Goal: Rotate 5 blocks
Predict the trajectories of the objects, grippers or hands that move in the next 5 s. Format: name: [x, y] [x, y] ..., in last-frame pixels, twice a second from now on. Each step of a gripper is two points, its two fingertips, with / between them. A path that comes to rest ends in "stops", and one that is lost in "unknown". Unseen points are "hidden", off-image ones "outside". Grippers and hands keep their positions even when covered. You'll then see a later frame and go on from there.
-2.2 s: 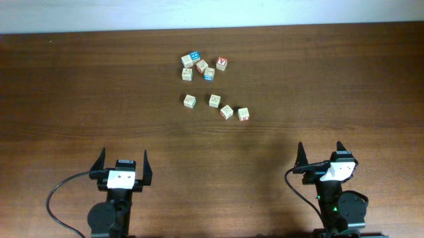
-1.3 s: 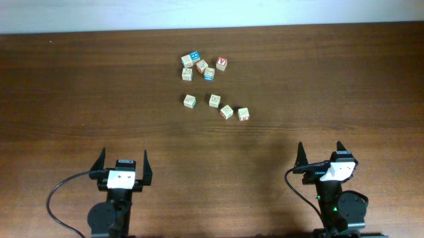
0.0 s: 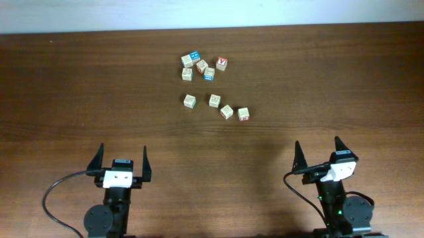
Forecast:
wooden block with red letter side: [243, 114] [243, 114] [243, 114] [243, 114] [256, 117] [259, 130] [258, 148] [257, 155] stops
wooden block with red patterned side: [227, 112] [227, 112] [227, 112] [227, 112] [227, 112] [227, 112] [227, 112] [228, 115] [233, 122] [241, 130] [242, 141]
robot's left gripper: [105, 144]/[144, 147] [103, 81]/[142, 89] [121, 89]/[152, 94] [114, 100]/[148, 97] stops
robot's right gripper: [298, 141]/[334, 137] [295, 103]/[331, 95] [244, 83]/[268, 78] [239, 107]/[252, 108] [244, 115]/[250, 115] [253, 151]/[263, 150] [227, 90]/[243, 96] [227, 113]/[236, 117] [226, 117]/[238, 119] [235, 138]/[242, 138] [232, 143]/[247, 144]

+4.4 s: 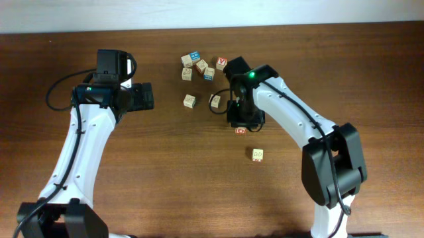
wooden block with red patterned side: [240, 128] [242, 139] [243, 150] [244, 155] stops
plain wooden picture block: [215, 101] [215, 101] [215, 101] [218, 105] [227, 122] [230, 151] [231, 157] stops
plain wooden picture block: [189, 101] [189, 101] [189, 101] [189, 101] [189, 101] [189, 101] [190, 102] hidden [206, 111] [210, 114] [213, 157]
robot's right gripper: [236, 125]/[243, 126] [237, 152]/[250, 153] [207, 90]/[225, 93] [212, 99]/[220, 100] [227, 135]/[236, 134] [224, 156]/[238, 154] [185, 93]/[201, 95] [198, 113]/[208, 112] [203, 103]/[217, 94] [204, 113]/[210, 110] [209, 155]/[215, 154]

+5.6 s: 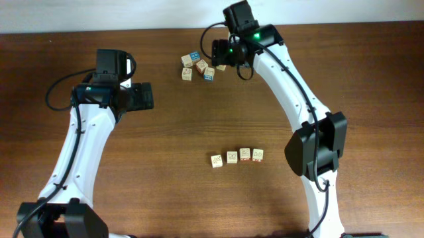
wooden block with red letter side: [257, 155] [257, 155] [257, 155] hidden hidden hidden hidden [254, 155] [246, 155] hidden [245, 153]
wooden block with red patterned side: [245, 154] [245, 154] [245, 154] hidden [245, 154] [245, 154] [245, 154] [243, 154] [237, 154] hidden hidden
wooden block with blue side: [209, 74] [209, 74] [212, 96] [203, 136] [198, 161] [199, 160] stops
robot's left gripper: [114, 100]/[148, 96] [114, 100]/[148, 96] [114, 99]/[148, 96] [114, 100]/[148, 96] [114, 100]/[148, 96] [114, 100]/[148, 96] [148, 109]/[148, 109] [177, 153]/[177, 153] [188, 153]/[188, 153] [140, 122]/[143, 120] [136, 125]/[144, 120]
robot's right gripper: [214, 58]/[237, 59] [202, 68]/[220, 67] [207, 72]/[216, 72] [195, 142]/[201, 140] [195, 165]/[202, 163] [199, 122]/[216, 121] [270, 134]/[273, 134] [265, 159]/[268, 160] [253, 157]/[257, 157] [227, 159]/[227, 159] [224, 167]/[224, 167]

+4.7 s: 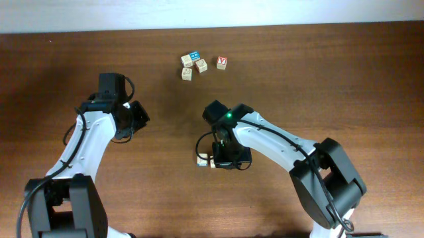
robot's left gripper: [138, 124]/[142, 121] [136, 125]/[144, 120] [135, 126]/[144, 120] [135, 125]/[144, 119] [132, 124]/[142, 117] [132, 124]/[142, 117] [142, 127]/[142, 127] [191, 156]/[191, 156] [202, 150]/[202, 150] [153, 124]/[158, 121] [153, 124]/[159, 121]
robot's right gripper: [227, 168]/[227, 168] [223, 165]/[223, 165] [220, 173]/[220, 173] [213, 165]/[214, 165] [203, 166]/[203, 166] [201, 166]/[201, 166] [203, 142]/[203, 142] [268, 145]/[268, 145] [268, 144]/[268, 144] [208, 168]/[208, 168] [208, 167]/[208, 167]

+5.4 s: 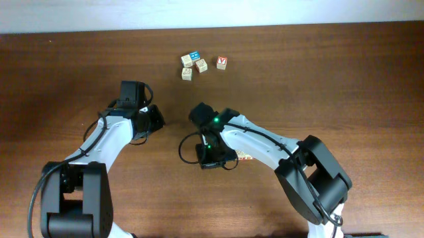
wooden block with red letter side: [249, 153] [249, 153] [229, 155] stops
wooden block with red patterned side: [239, 154] [239, 154] [219, 155] stops
plain wooden picture block: hidden [229, 155] [209, 156] stops
plain wooden picture block: hidden [219, 155] [199, 157] stops
wooden block with blue side: hidden [209, 155] [189, 157] stops
robot's left gripper: [153, 124]/[159, 121] [181, 142]/[181, 142] [182, 143]/[182, 143] [178, 152]/[178, 152] [177, 149]/[177, 149] [178, 154]/[178, 154] stops
robot's right gripper: [209, 167]/[209, 167] [261, 148]/[261, 148] [237, 156]/[237, 156] [234, 156]/[234, 156] [233, 154]/[233, 154] [233, 154]/[233, 154] [233, 154]/[233, 154] [233, 154]/[233, 154] [243, 147]/[243, 147] [237, 158]/[237, 158] [233, 158]/[233, 158]

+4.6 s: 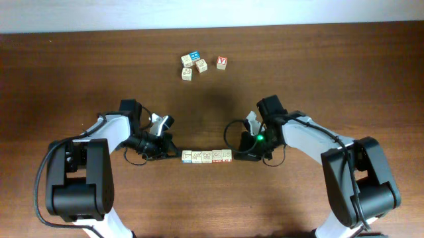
wooden block with red letter side: [227, 156] [227, 156] [226, 157] [225, 157] [223, 155] [218, 151] [213, 150] [214, 150] [219, 150] [221, 141] [220, 132]
wooden block with red patterned side: [217, 156] [217, 156] [216, 157] [215, 157] [213, 155] [207, 153] [202, 152] [204, 152] [209, 151] [213, 141] [211, 133]
plain wooden picture block: [207, 157] [207, 157] [206, 157] [205, 157] [203, 156] [197, 154] [192, 154] [194, 153] [199, 152] [203, 141] [202, 133]
plain wooden picture block: [196, 157] [196, 157] [196, 157] [195, 157] [193, 156] [188, 155] [183, 155] [184, 154] [189, 152] [193, 141] [192, 133]
wooden block with blue side: [186, 157] [186, 157] [186, 157] [185, 156] [184, 156] [179, 156] [175, 156] [176, 155] [179, 152] [184, 141] [183, 132]
robot's left gripper: [180, 155]/[180, 155] [180, 154]/[180, 154] [180, 155]/[180, 155] [178, 154]/[178, 154] [178, 155]/[178, 155] [174, 156]/[174, 156] [172, 156]/[172, 156] [170, 157]/[170, 157] [174, 157]/[174, 157] [179, 141]/[179, 141] [178, 132]/[178, 132]
robot's right gripper: [236, 157]/[236, 157] [235, 158]/[235, 158] [233, 156]/[233, 156] [230, 158]/[230, 158] [230, 154]/[230, 154] [222, 150]/[222, 150] [217, 148]/[217, 148] [216, 150]/[216, 150] [224, 151]/[224, 151] [228, 140]/[228, 140] [227, 133]/[227, 133]

